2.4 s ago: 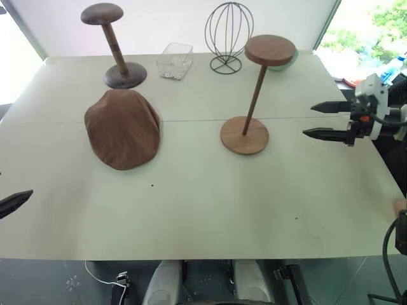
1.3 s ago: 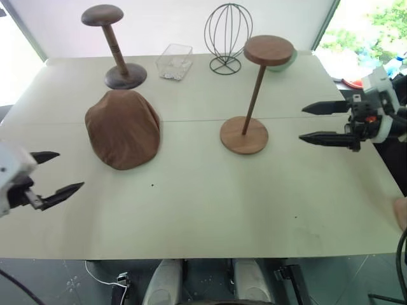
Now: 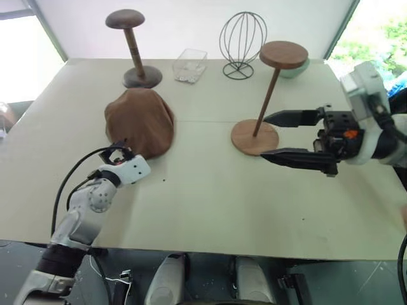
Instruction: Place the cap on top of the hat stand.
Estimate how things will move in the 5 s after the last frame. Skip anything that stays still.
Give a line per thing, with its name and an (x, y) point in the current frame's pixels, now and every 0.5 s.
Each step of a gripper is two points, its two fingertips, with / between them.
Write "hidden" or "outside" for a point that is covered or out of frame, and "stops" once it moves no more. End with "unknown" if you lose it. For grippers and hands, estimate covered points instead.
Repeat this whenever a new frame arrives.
brown flat cap: (140, 123) (144, 122) (143, 120) (142, 120) (129, 117) (119, 80) (220, 3) (270, 12) (276, 14) (283, 27) (271, 68)
left gripper: (127, 139)/(132, 154) (135, 139)/(137, 153) (143, 130)/(142, 141) (144, 133)/(143, 137) (130, 134)/(129, 138) (108, 85)/(108, 90) (190, 1)/(192, 4) (234, 6)/(231, 17) (242, 12)/(238, 24) (248, 29)/(244, 40) (233, 64)/(231, 79)
right gripper: (263, 119)/(260, 154) (260, 125)/(260, 161) (261, 125)/(261, 162) (261, 124)/(260, 161) (261, 122)/(259, 159) (279, 109)/(275, 145) (335, 73)/(324, 103) (366, 68)/(352, 96) (369, 58)/(355, 85) (367, 52)/(354, 79) (360, 58)/(347, 85)

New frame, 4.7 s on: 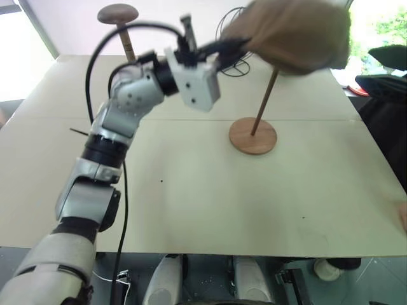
brown flat cap: (290, 35) (271, 69) (272, 73) (270, 75) (271, 74) (272, 73) (267, 69) (275, 47) (270, 74) (267, 76) (267, 76)
left gripper: (251, 39)/(248, 50) (224, 62)/(224, 83) (203, 59)/(207, 93) (174, 57)/(182, 94) (167, 69)/(169, 102) (159, 81)/(155, 110) (156, 82)/(153, 109) (156, 78)/(154, 105) (154, 62)/(155, 87) (149, 54)/(152, 78) (139, 59)/(142, 85)
right gripper: (367, 51)/(354, 78) (354, 65)/(341, 93) (338, 83)/(324, 114) (317, 91)/(302, 127) (293, 89)/(283, 118) (270, 87)/(264, 109) (265, 80)/(265, 95) (295, 52)/(293, 72) (290, 87)/(284, 105) (311, 92)/(290, 123) (339, 99)/(326, 124)

